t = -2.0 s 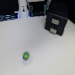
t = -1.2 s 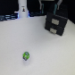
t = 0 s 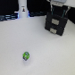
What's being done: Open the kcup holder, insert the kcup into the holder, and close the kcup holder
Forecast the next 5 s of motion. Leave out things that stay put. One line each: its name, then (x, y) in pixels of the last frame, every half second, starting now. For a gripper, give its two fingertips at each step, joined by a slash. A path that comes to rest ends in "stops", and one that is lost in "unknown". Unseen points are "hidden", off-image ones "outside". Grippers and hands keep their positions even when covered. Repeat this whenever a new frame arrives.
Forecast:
black k-cup holder drawer with silver handle: (56, 20) (56, 20) (56, 20) (56, 20) (56, 20) (56, 21) (56, 22) (55, 24) (55, 26) (54, 28) (54, 28)
robot gripper: (52, 15)/(63, 17) (53, 18)/(62, 21) (52, 21)/(60, 25) (51, 22)/(60, 26) (52, 22)/(59, 24) (51, 24)/(58, 26) (50, 26)/(58, 28) (49, 29)/(57, 32) (48, 32)/(56, 36) (46, 35)/(56, 40) (44, 36)/(55, 42)

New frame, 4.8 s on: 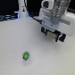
robot gripper: (46, 36)/(56, 41) (42, 36)/(54, 44) (34, 39)/(44, 50) (30, 44)/(36, 57) (26, 50)/(28, 64) (24, 53)/(25, 67) (25, 54)/(27, 67) (25, 54)/(28, 67) (26, 55)/(29, 66) (26, 56)/(29, 64) (26, 56)/(29, 63)

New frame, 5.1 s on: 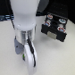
white k-cup with green lid: (26, 58) (30, 51) (40, 37) (48, 29) (55, 21) (59, 16) (59, 16) (58, 18) (57, 19) (58, 19) (57, 20)
robot gripper: (26, 56)/(28, 63) (29, 47)/(32, 57) (38, 32)/(43, 41) (45, 25)/(51, 32) (52, 18)/(59, 22) (56, 15)/(62, 17) (55, 15)/(62, 17) (55, 18)/(61, 20) (54, 19)/(61, 21) (55, 18)/(61, 20) (54, 19)/(60, 22)

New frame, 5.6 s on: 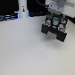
white k-cup with green lid: (55, 22) (55, 23) (55, 23) (55, 24) hidden hidden hidden hidden hidden hidden hidden
black k-cup holder drawer with silver handle: (54, 28) (54, 28) (54, 28) (54, 28) (54, 28) (54, 28) (54, 28) (55, 27) (55, 26) (56, 23) (56, 20)
robot gripper: (52, 22)/(59, 24) (52, 20)/(61, 23) (52, 19)/(62, 22) (51, 21)/(63, 24) (49, 27)/(62, 31) (48, 32)/(61, 37) (46, 37)/(60, 40) (48, 38)/(59, 38) (51, 37)/(61, 36) (54, 33)/(64, 32) (57, 28)/(65, 26)

